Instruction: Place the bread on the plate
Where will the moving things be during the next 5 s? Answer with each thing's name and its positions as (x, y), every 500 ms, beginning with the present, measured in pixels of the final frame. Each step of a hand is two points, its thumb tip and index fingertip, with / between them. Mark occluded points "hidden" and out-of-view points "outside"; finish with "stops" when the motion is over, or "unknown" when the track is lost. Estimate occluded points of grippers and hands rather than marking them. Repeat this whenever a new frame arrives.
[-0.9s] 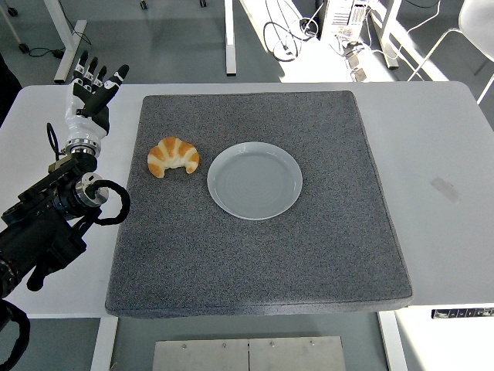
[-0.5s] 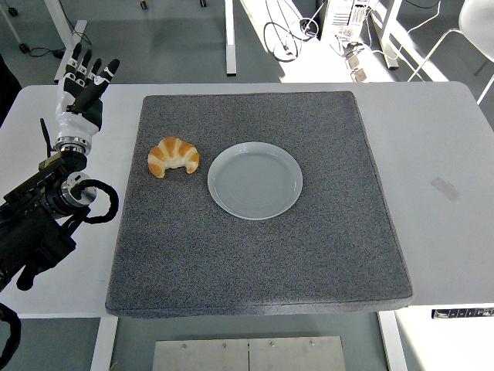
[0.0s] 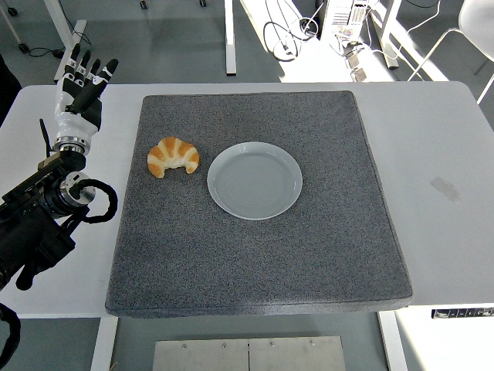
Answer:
golden croissant: (174, 156) (174, 156) (174, 156) (174, 156) (174, 156) (174, 156) (174, 156) (174, 156) (174, 158) (173, 158) (179, 138)
white and black robot hand: (116, 60)/(78, 44) (101, 56)/(62, 34) (134, 54)/(110, 16) (163, 99)/(158, 56) (168, 126)/(176, 87) (167, 143)/(181, 107) (164, 154)/(182, 120) (177, 164)/(193, 131) (179, 166)/(194, 140) (180, 163)/(192, 143) (187, 142)/(197, 124)

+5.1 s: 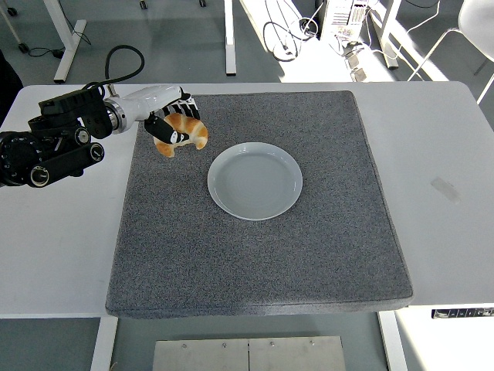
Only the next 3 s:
golden croissant: (181, 133) (233, 144) (246, 164) (244, 173) (248, 169) stops
white and black robot hand: (188, 137)/(199, 119) (241, 150)/(255, 132) (254, 169)/(268, 152) (251, 179)/(266, 157) (253, 182)/(278, 129) (248, 128)/(263, 69) (206, 54)/(190, 2)

